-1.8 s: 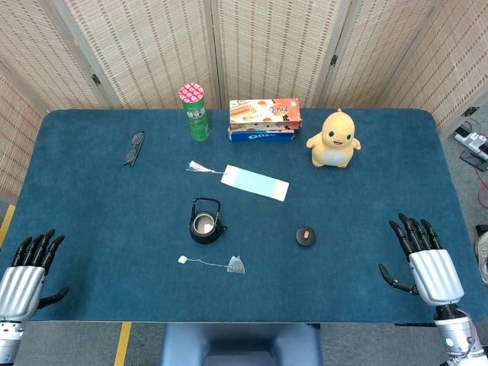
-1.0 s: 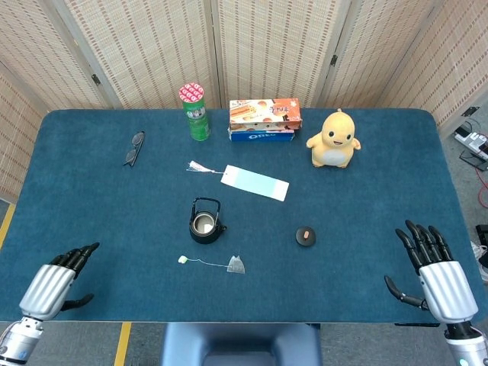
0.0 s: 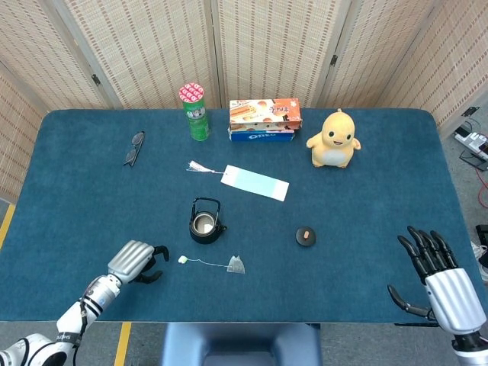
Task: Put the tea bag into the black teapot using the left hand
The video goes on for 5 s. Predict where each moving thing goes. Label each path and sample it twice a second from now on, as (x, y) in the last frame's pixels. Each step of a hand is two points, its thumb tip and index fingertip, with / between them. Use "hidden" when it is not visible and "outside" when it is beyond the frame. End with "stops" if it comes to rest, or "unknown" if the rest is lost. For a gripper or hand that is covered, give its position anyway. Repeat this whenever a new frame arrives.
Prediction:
tea bag with string and tag: (236, 265) (236, 265) (236, 265) (236, 265) (236, 265) (233, 265) (216, 241) (215, 226) (222, 221) (216, 219) (207, 209)
left robot hand: (162, 272)/(167, 259) (171, 267)/(179, 254) (178, 264)/(184, 254) (181, 264)/(185, 258) (181, 264)/(185, 259) (181, 251)/(184, 247) (191, 230)/(194, 226) (202, 209)/(205, 206) (205, 194)/(209, 191) (201, 188)/(205, 185) (191, 192)/(195, 189)
right robot hand: (389, 286)/(399, 236) (394, 284)/(405, 234) (397, 282)/(410, 233) (399, 282)/(413, 232) (399, 281)/(413, 232) (402, 282)/(415, 233) (408, 279)/(424, 229) (416, 270)/(434, 222) (420, 263)/(440, 216) (419, 259)/(439, 213) (417, 257)/(437, 211)

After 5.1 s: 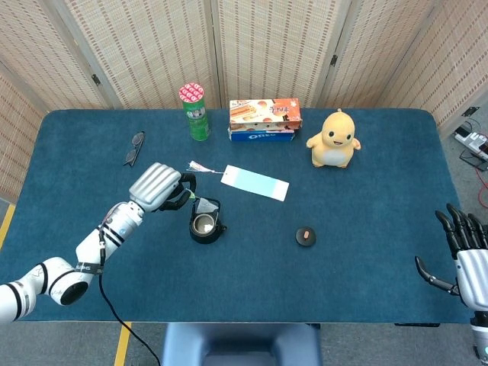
tea bag with string and tag: (205, 206) (205, 212) (202, 224) stops
left robot hand: (188, 193)/(192, 190) (182, 205)/(186, 203) (176, 223)/(180, 220) (181, 248)/(186, 246) (186, 273)/(197, 255) (180, 274)/(191, 234) (185, 271)/(200, 233) (191, 261)/(210, 224) (189, 257)/(207, 222) (192, 258)/(208, 222) (176, 241)/(190, 201)
right robot hand: (416, 257)/(436, 211) (413, 259)/(432, 213) (411, 262)/(429, 215) (408, 263)/(426, 216) (408, 263)/(426, 217) (408, 263)/(425, 217) (414, 264)/(432, 216) (418, 261)/(438, 214) (419, 259)/(439, 212) (418, 257)/(438, 211) (415, 259)/(434, 212)

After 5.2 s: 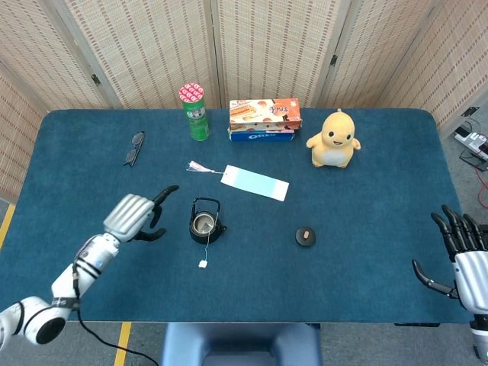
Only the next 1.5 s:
left robot hand: (165, 230)/(178, 187) (78, 274)/(74, 226) (66, 291)/(59, 244) (69, 290)/(63, 244)
right robot hand: (413, 260)/(432, 213) (397, 263)/(410, 218) (386, 266)/(397, 222) (386, 267)/(396, 223)

